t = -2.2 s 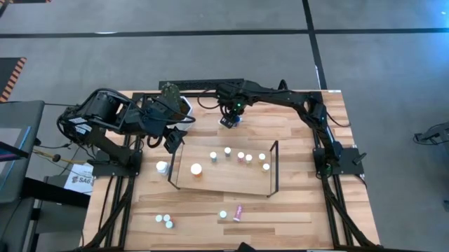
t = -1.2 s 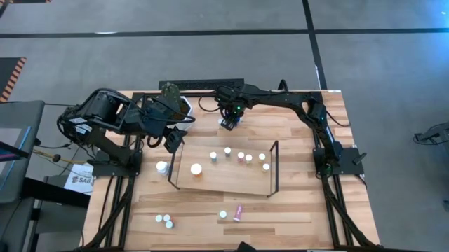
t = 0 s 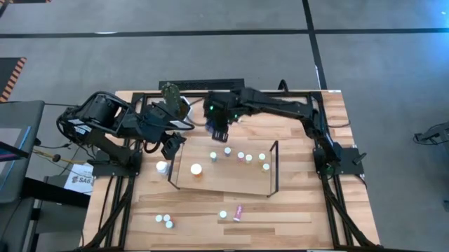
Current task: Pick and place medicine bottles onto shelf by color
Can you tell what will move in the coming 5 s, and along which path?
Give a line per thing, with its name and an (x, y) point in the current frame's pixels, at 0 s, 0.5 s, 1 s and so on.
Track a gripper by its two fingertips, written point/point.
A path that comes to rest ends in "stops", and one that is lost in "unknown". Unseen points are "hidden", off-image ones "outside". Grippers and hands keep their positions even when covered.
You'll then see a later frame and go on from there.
blue-lidded jar: (215, 127) (203, 137) (205, 142) (207, 147) (209, 150) stops
robot's left gripper: (178, 129)/(186, 140) (177, 138)/(184, 149) (176, 142)/(183, 152) (176, 142)/(183, 152) (176, 142)/(183, 152) (176, 140)/(184, 151) (177, 136)/(185, 145) stops
robot's right gripper: (214, 127)/(216, 118) (203, 139)/(205, 130) (207, 149)/(208, 140) (206, 157)/(207, 148) (209, 153)/(211, 141) (216, 124)/(220, 113) (219, 125)/(224, 115) (217, 124)/(222, 115) (216, 127)/(221, 118) (219, 125)/(221, 121) (225, 124)/(228, 119)

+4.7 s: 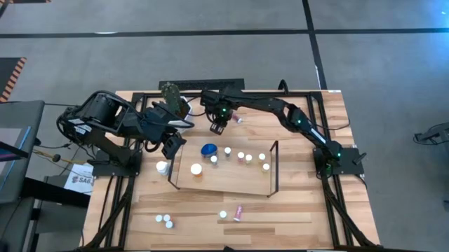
robot's left gripper: (178, 132)/(186, 141) (178, 132)/(185, 143) (178, 133)/(185, 144) (179, 142)/(187, 152) (182, 150)/(190, 160) (182, 149)/(190, 159) (182, 148)/(190, 158) (183, 141)/(191, 153) (184, 136)/(192, 148) (185, 127)/(194, 138) (185, 129)/(194, 139)
robot's right gripper: (221, 125)/(223, 120) (230, 129)/(233, 124) (233, 155)/(234, 149) (225, 171)/(226, 164) (222, 170)/(223, 164) (222, 169)/(223, 160) (229, 157)/(230, 146) (231, 122)/(235, 113) (233, 118)/(236, 111) (235, 114)/(239, 108) (230, 116)/(234, 110)

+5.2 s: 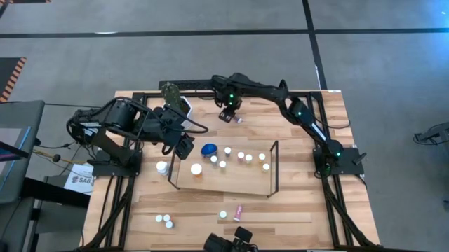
white-capped red and blue bottle: (236, 118) (236, 118) (236, 118) (237, 114) (237, 109) (247, 114) (259, 130) (270, 151) (270, 159) (269, 159) (266, 158)
robot's left gripper: (185, 129)/(194, 139) (184, 129)/(194, 139) (184, 130)/(194, 139) (184, 130)/(194, 139) (184, 128)/(194, 137) (199, 129)/(206, 143) (240, 131)/(249, 141) (258, 150)/(267, 155) (255, 152)/(265, 157) (257, 149)/(264, 162) (263, 150)/(266, 167)
robot's right gripper: (231, 117)/(234, 111) (231, 118)/(234, 113) (238, 122)/(241, 116) (241, 125)/(243, 120) (241, 119)/(243, 114) (249, 120)/(250, 114) (269, 135)/(271, 127) (276, 157)/(276, 149) (273, 162)/(272, 154) stops

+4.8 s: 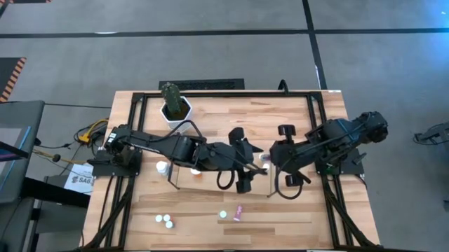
white-capped red and blue bottle: (267, 158) (264, 158) (263, 159) (262, 160) (268, 155) (281, 120) (276, 114) (277, 125) (278, 132) stops
robot's left gripper: (263, 151)/(266, 167) (262, 150)/(264, 166) (263, 153)/(265, 163) (264, 158)/(265, 163) (266, 155)/(267, 160) (276, 117)/(279, 122) (272, 112)/(272, 117) (274, 123)/(273, 128) (274, 130)/(274, 135) stops
robot's right gripper: (275, 163)/(274, 154) (270, 166)/(269, 157) (268, 166)/(267, 157) (269, 166)/(268, 157) (281, 170)/(278, 153) (304, 130)/(305, 112) (293, 111)/(301, 90) (272, 127)/(279, 108) (275, 135)/(283, 115) (279, 138)/(284, 125) (279, 136)/(283, 126)

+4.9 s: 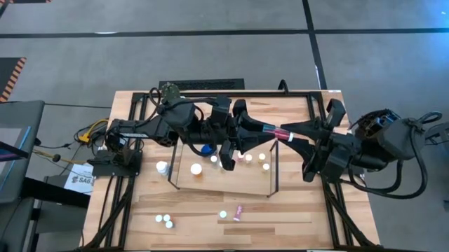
white-capped red and blue bottle: (278, 132) (280, 119) (276, 123) (247, 140) hidden hidden hidden hidden (234, 165) stops
robot's left gripper: (274, 129)/(274, 134) (273, 115)/(273, 128) (226, 105)/(235, 115) (199, 142)/(209, 152) (194, 159)/(204, 170) (192, 164)/(202, 175) (192, 164)/(202, 175) (193, 162)/(203, 172) (194, 157)/(205, 168) (195, 157)/(206, 167) (193, 170)/(204, 179)
robot's right gripper: (279, 137)/(283, 126) (281, 123)/(285, 113) (276, 127)/(278, 118) (250, 142)/(251, 135) (236, 162)/(236, 156) (235, 173)/(235, 167) (235, 169)/(235, 163) (233, 169)/(233, 161) (235, 164)/(235, 154) (250, 187)/(245, 177) (241, 214)/(235, 206)

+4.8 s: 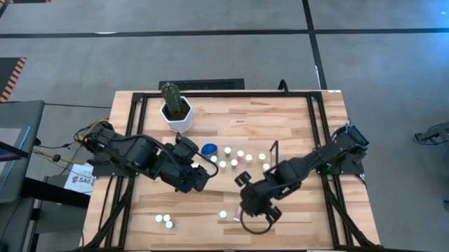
white-capped pink bottle: (238, 213) hidden hidden hidden hidden hidden hidden hidden (238, 193) (239, 188) (239, 188)
robot's left gripper: (194, 162)/(205, 171) (186, 189)/(197, 200) (183, 194)/(193, 205) (183, 193)/(193, 204) (183, 193)/(193, 204) (184, 191)/(194, 202) (185, 189)/(196, 200) (185, 189)/(196, 200) (187, 191)/(197, 202) (213, 189)/(217, 208) (225, 181)/(230, 199)
robot's right gripper: (249, 209)/(243, 201) (241, 220)/(235, 213) (242, 222)/(236, 217) (241, 216)/(237, 212) (237, 211)/(233, 207) (237, 207)/(234, 198) (242, 206)/(238, 196) (241, 205)/(239, 199) (238, 203)/(236, 196) (241, 190)/(241, 183) (242, 201)/(242, 193)

